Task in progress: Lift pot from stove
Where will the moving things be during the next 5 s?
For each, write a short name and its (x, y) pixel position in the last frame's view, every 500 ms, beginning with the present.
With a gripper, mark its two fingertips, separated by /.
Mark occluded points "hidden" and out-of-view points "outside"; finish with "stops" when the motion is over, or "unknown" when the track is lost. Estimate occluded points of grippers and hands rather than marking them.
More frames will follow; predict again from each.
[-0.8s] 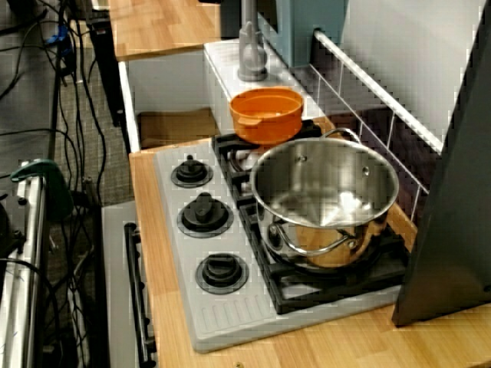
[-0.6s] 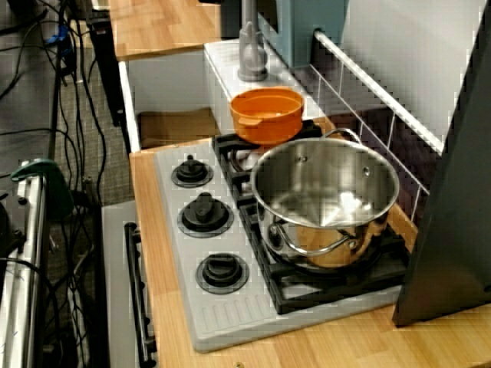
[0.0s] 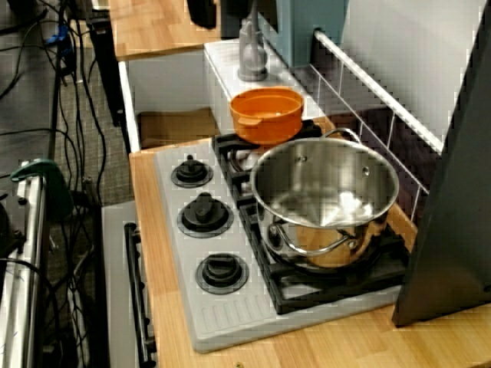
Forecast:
orange pot: (267, 115) (267, 115) (267, 115) (267, 115) (265, 114) (251, 112) (246, 110) (246, 77) (242, 48) (233, 25) (232, 14)
black gripper: (208, 28)/(242, 17) (202, 53)/(247, 43) (215, 75)/(257, 69) (212, 90)/(253, 83) (208, 114)/(246, 104) (205, 135)/(235, 120) (214, 125)/(223, 121) (212, 93)/(221, 89) (205, 65)/(216, 61) (192, 43)/(204, 40) (189, 31)/(201, 28)

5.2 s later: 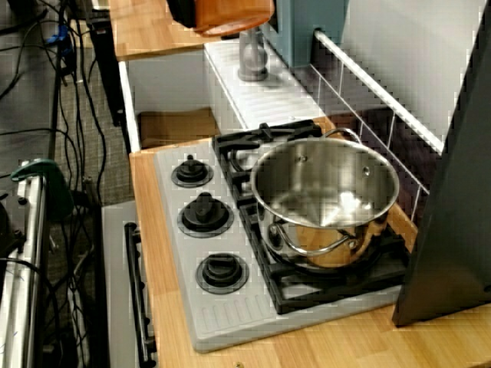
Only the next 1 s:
orange pot: (232, 10) (231, 2) (224, 2)
black gripper: (189, 28)/(201, 24) (191, 11)/(203, 8) outside

